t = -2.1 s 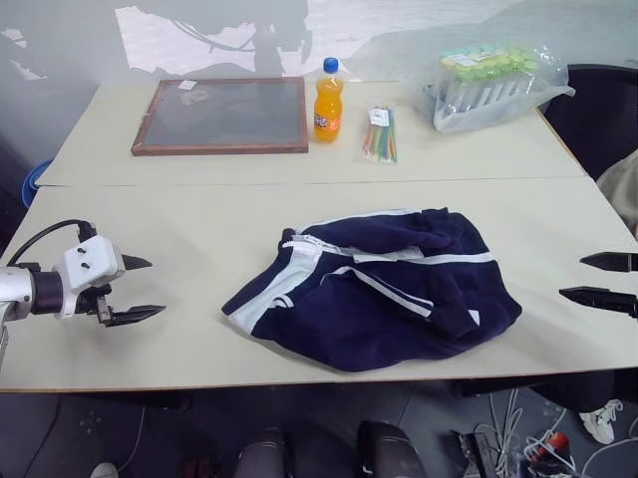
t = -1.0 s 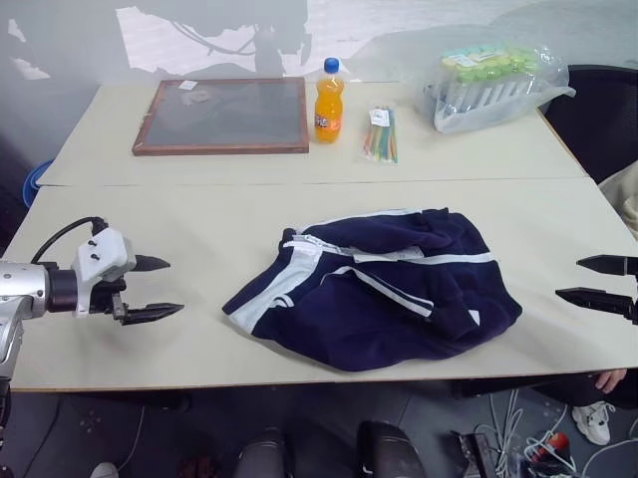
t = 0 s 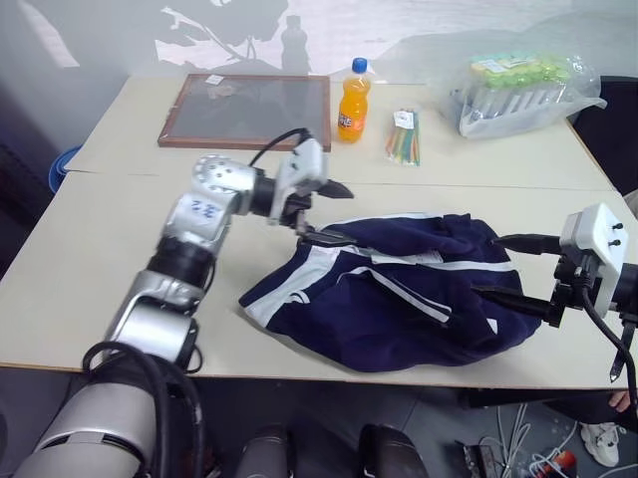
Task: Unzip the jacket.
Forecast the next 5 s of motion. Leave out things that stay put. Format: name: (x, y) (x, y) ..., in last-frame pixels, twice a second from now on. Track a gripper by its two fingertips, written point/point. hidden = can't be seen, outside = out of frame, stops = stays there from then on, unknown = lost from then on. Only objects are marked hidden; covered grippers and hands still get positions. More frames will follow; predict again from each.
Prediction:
navy jacket with white stripes: (397, 292) (394, 291) (394, 291) (389, 279) (383, 279) (382, 279) (387, 280) (391, 282) (396, 285) (392, 291) (390, 296)
white paper zipper tag: (406, 257) (404, 256) (404, 256) (401, 249) (397, 249) (396, 249) (400, 249) (400, 249) (400, 249) (396, 259) (394, 272)
left gripper: (354, 196)/(357, 241) (397, 218)/(395, 251) (393, 227)/(393, 234) (348, 176)/(347, 181) (349, 183)/(350, 198) (323, 170)/(330, 212) (321, 234)/(316, 281) (323, 253)/(316, 299) (325, 272)/(316, 318) (312, 301)/(303, 335) (293, 332)/(287, 350)
right gripper: (491, 240)/(471, 288) (505, 239)/(476, 282) (503, 248)/(472, 290) (501, 248)/(470, 291) (482, 253)/(454, 297) (440, 285)/(425, 325) (461, 321)/(458, 329) (488, 319)/(488, 340) (516, 317)/(518, 351) (532, 316)/(533, 339) (521, 337)/(523, 350)

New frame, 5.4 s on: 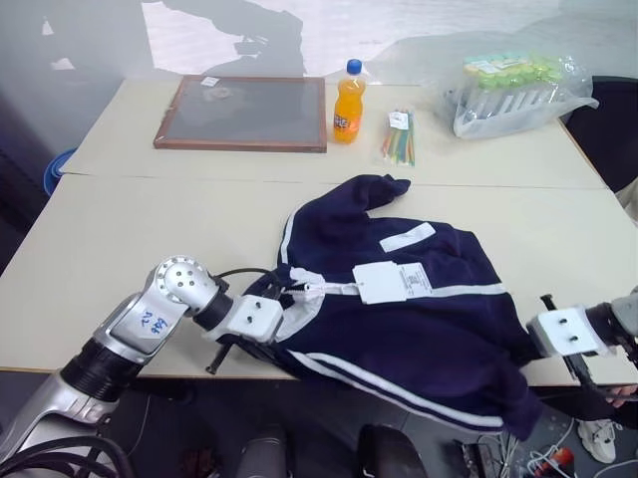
white paper zipper tag: (392, 282) (390, 290) (388, 289) (388, 286) (387, 282) (388, 282) (389, 280) (391, 278) (403, 275) (434, 269) (487, 264)
left gripper: (278, 356)/(275, 361) (281, 364)/(278, 370) (279, 345)/(261, 398) (286, 306)/(272, 358) (304, 285)/(294, 332) (319, 269)/(311, 312) (321, 273)/(313, 317) (323, 277)/(315, 322) (324, 278)/(320, 321) (324, 269)/(321, 315) (321, 264)/(321, 311)
right gripper: (512, 354)/(514, 360) (510, 360)/(512, 365) (497, 308)/(514, 363) (462, 279)/(471, 330) (418, 271)/(420, 312) (385, 273)/(380, 305) (383, 272)/(379, 294) (382, 271)/(379, 283) (386, 264)/(383, 268) (419, 256)/(416, 260) (473, 250)/(470, 254)

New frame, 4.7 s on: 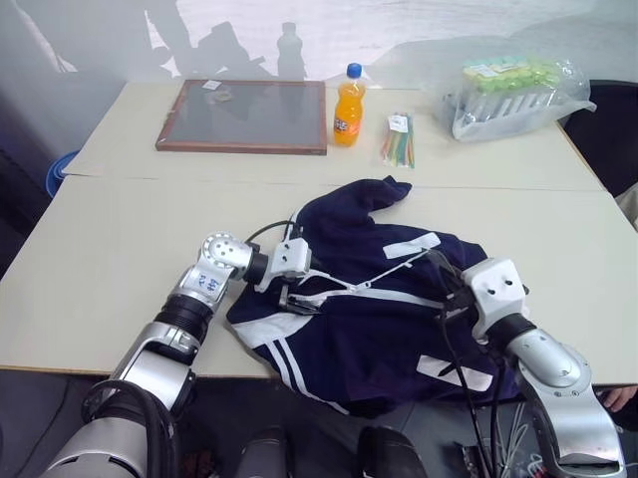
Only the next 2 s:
white paper zipper tag: (447, 267) (527, 261) (601, 248) (580, 250) (520, 270)
left gripper: (324, 265)/(322, 313) (320, 263)/(320, 310) (317, 262)/(318, 309) (290, 249)/(292, 293) (221, 230)/(222, 270)
right gripper: (432, 253)/(429, 257) (514, 247)/(511, 251) (590, 235)/(587, 239) (584, 228)/(578, 243) (567, 239)/(554, 277)

